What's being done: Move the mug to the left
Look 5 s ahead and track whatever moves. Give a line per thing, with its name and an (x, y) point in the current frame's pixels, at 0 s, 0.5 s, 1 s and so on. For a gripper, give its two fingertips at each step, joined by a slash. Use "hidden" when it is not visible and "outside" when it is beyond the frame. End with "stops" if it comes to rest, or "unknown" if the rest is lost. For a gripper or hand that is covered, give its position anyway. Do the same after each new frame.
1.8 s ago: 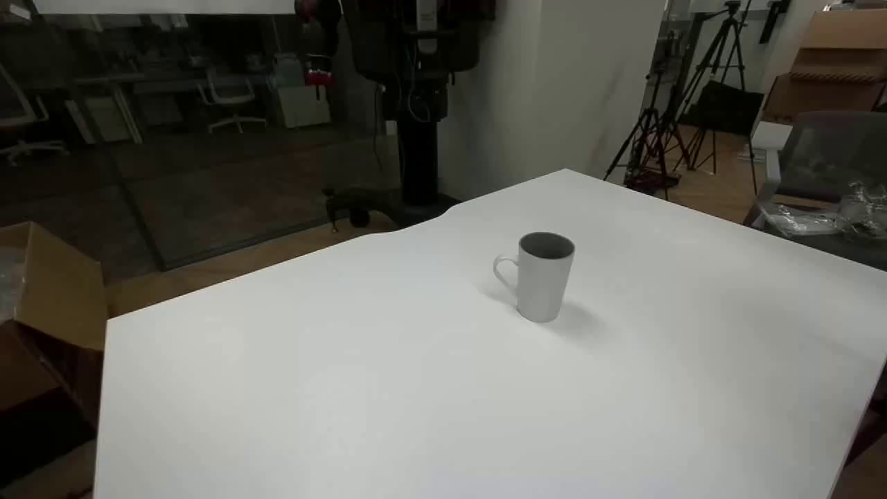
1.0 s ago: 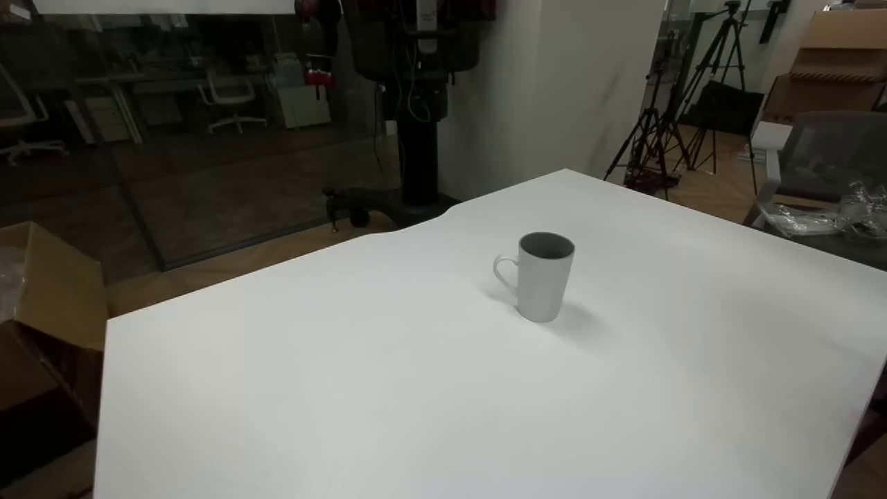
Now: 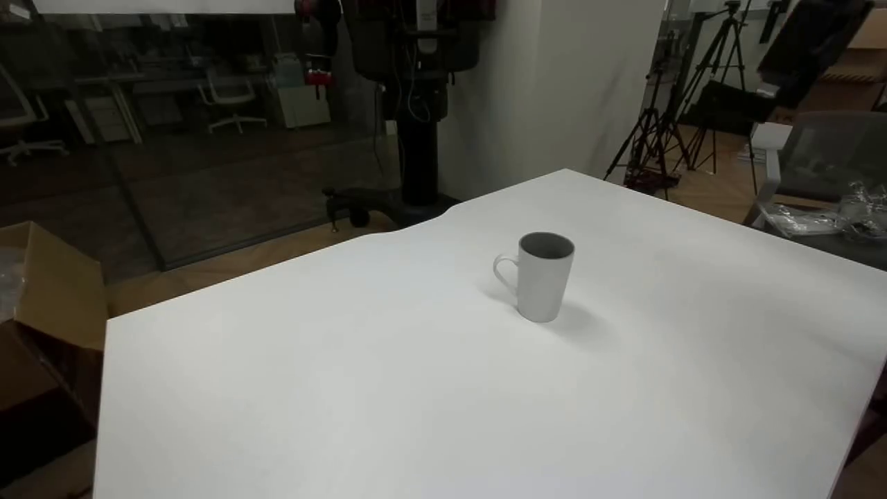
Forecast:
gripper: (787, 103)/(757, 116) (728, 131)/(699, 148) (677, 142)/(650, 162) (561, 184)/(540, 208) (551, 193)/(530, 218) (530, 221)/(514, 252) (524, 240)/(505, 271) (549, 252)/(527, 283) (565, 245)/(548, 276) (568, 247)/(564, 279) (568, 246)/(578, 276)

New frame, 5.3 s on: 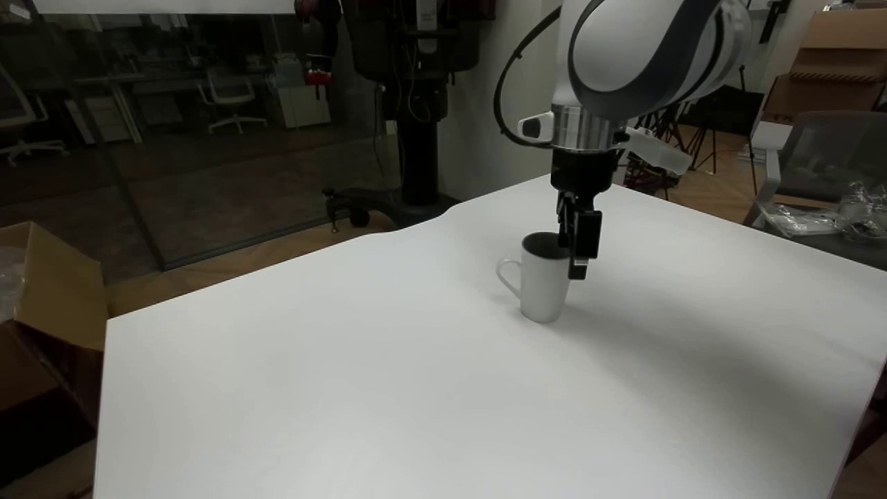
white mug: (542, 276) (542, 276) (539, 273) (533, 270) (526, 266) (519, 265) (503, 282) (489, 297) stops
gripper: (566, 247)/(577, 277) (561, 245)/(570, 275) (544, 250)/(547, 270) (530, 266)/(531, 270) (528, 265)/(528, 268) (527, 265)/(527, 268) (508, 278)/(508, 282) (491, 303)/(491, 307) (478, 305)/(476, 310) (475, 302)/(472, 306) (483, 300)/(480, 304)

